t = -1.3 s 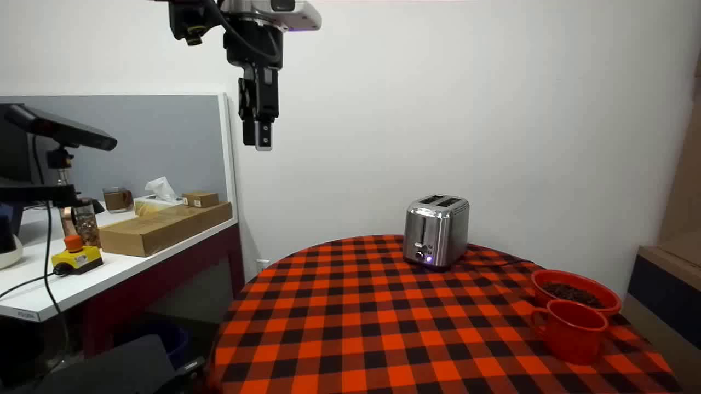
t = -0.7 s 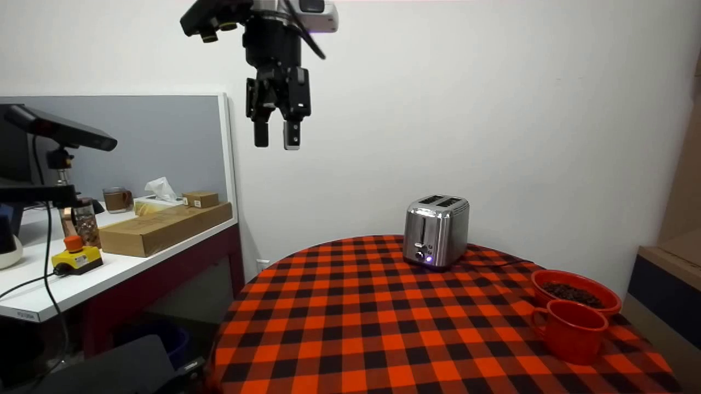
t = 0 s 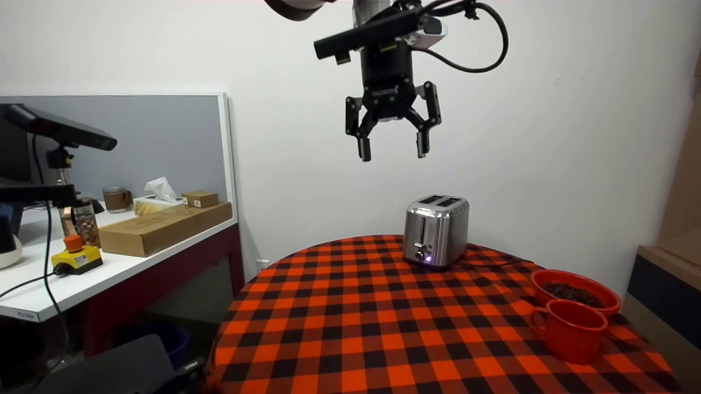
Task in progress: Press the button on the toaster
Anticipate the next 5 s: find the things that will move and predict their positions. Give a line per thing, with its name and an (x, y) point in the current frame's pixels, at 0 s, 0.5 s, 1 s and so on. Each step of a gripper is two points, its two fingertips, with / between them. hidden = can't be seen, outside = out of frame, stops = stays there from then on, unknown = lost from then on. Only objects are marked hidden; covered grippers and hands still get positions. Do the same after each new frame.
gripper: (423, 158)/(372, 163) (441, 176)/(398, 182) (452, 202)/(413, 206) (453, 217)/(415, 220) (453, 218)/(416, 221) (450, 222)/(415, 225) (463, 231)/(430, 234) (460, 236)/(429, 240) (461, 244)/(430, 249) (460, 250)/(429, 256) (464, 250)/(433, 256)

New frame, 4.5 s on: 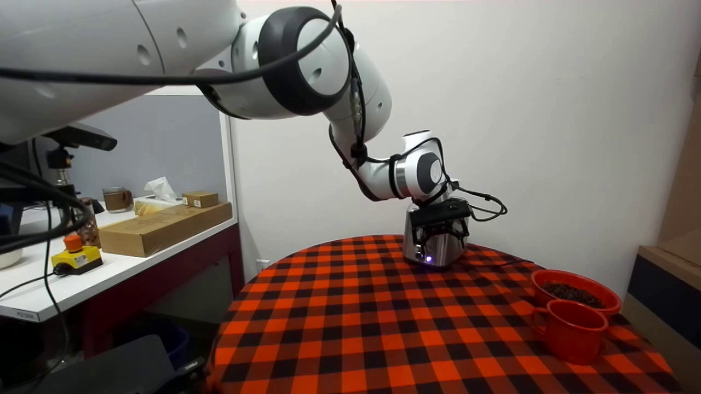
toaster lever: (419, 245) (419, 245) (419, 245) hidden hidden hidden hidden hidden hidden (421, 224) (421, 224)
gripper: (460, 250)/(429, 255) (463, 250)/(432, 256) (464, 254)/(433, 259) (458, 254)/(428, 258) (458, 259)/(428, 263) (458, 260)/(427, 263) (459, 259)/(429, 262) (459, 261)/(429, 263) (454, 259)/(422, 260) (446, 237)/(413, 235) (419, 212)/(389, 209)

